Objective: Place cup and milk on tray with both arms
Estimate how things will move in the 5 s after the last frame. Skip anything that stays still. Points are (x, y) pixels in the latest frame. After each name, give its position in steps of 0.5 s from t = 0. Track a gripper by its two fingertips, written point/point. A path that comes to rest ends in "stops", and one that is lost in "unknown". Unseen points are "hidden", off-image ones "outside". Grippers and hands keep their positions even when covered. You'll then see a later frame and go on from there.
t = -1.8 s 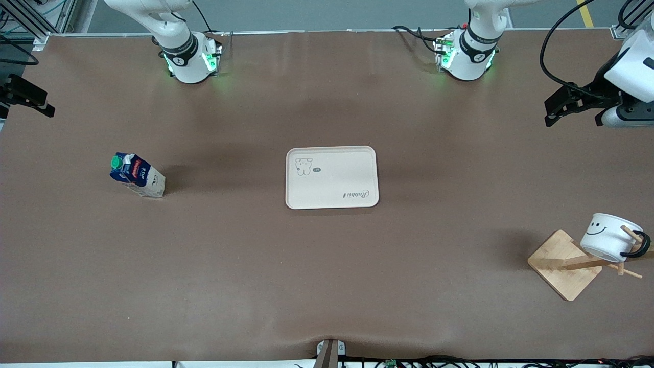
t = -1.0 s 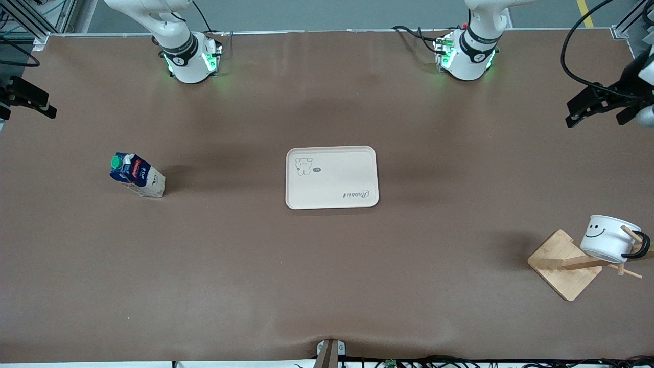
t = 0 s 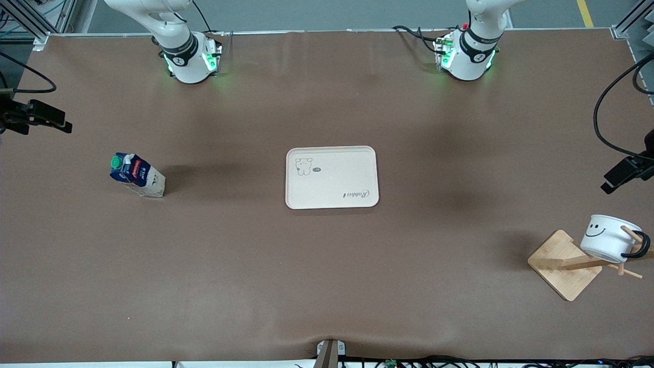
white smiley mug: (613, 237) (613, 237) (613, 237) (616, 241) (605, 238) (569, 216) (528, 194) (449, 170) (398, 152) (362, 155) (357, 157)
robot's left gripper: (606, 190)/(639, 177) (600, 209)/(628, 199) (599, 226)/(625, 215) (595, 236)/(609, 231) (583, 238)/(585, 237) (562, 216)/(564, 216) (509, 187)/(511, 187) (435, 163)/(437, 162) (385, 146)/(387, 145) (349, 153)/(351, 153) (340, 156)/(342, 155)
robot's right gripper: (31, 131)/(70, 129) (40, 142)/(79, 140) (51, 159)/(89, 157) (85, 164)/(117, 163) (97, 168)/(127, 167) (103, 163)/(133, 168) (108, 165)/(140, 168) (110, 162)/(141, 165) (110, 168)/(141, 167) (114, 167)/(142, 165) (121, 163)/(139, 162)

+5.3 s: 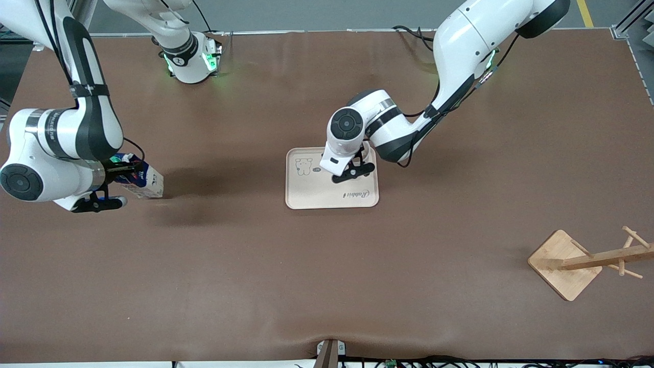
blue and white milk carton: (137, 177) (164, 184) (185, 188) (232, 182) (272, 173) (293, 170) (303, 166) (308, 163) stops
robot's left gripper: (341, 157)/(343, 156) (342, 158)/(344, 158) (341, 163)/(348, 160) (331, 169)/(355, 159) (366, 183)/(393, 169) (448, 205)/(481, 191) (534, 209)/(571, 198) (569, 205)/(606, 192) (579, 198)/(619, 185) (586, 177)/(630, 163) (598, 166)/(645, 157)
robot's right gripper: (119, 167)/(136, 166) (144, 173)/(160, 171) (169, 175)/(187, 173) (221, 163)/(239, 162) (260, 154)/(277, 154) (286, 151)/(303, 152) (294, 150)/(310, 150) (301, 146)/(317, 145) (302, 152)/(321, 151) (296, 156)/(325, 155) (285, 152)/(316, 150)

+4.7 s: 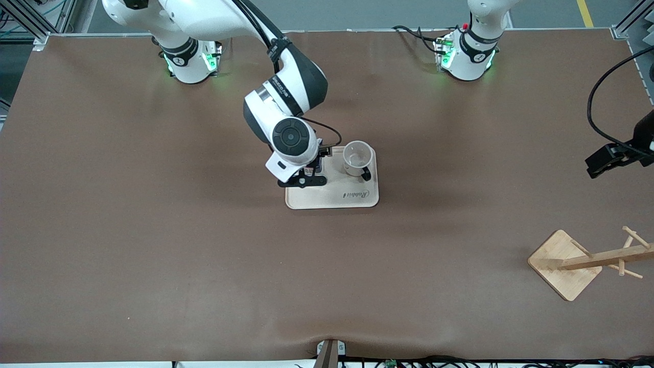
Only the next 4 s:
robot's left gripper: (591, 173)/(638, 162) (598, 152)/(646, 143) (593, 121)/(641, 116) (590, 114)/(639, 109) (586, 115)/(634, 111) (584, 116)/(632, 112) (584, 116)/(631, 113) (582, 117)/(629, 113) (567, 117)/(612, 115)
robot's right gripper: (291, 155)/(321, 153) (280, 152)/(311, 151) (270, 155)/(303, 154) (235, 154)/(271, 151) (155, 184)/(193, 186) (107, 144)/(148, 147) (66, 152)/(106, 152) (75, 124)/(113, 122) (53, 124)/(94, 123)

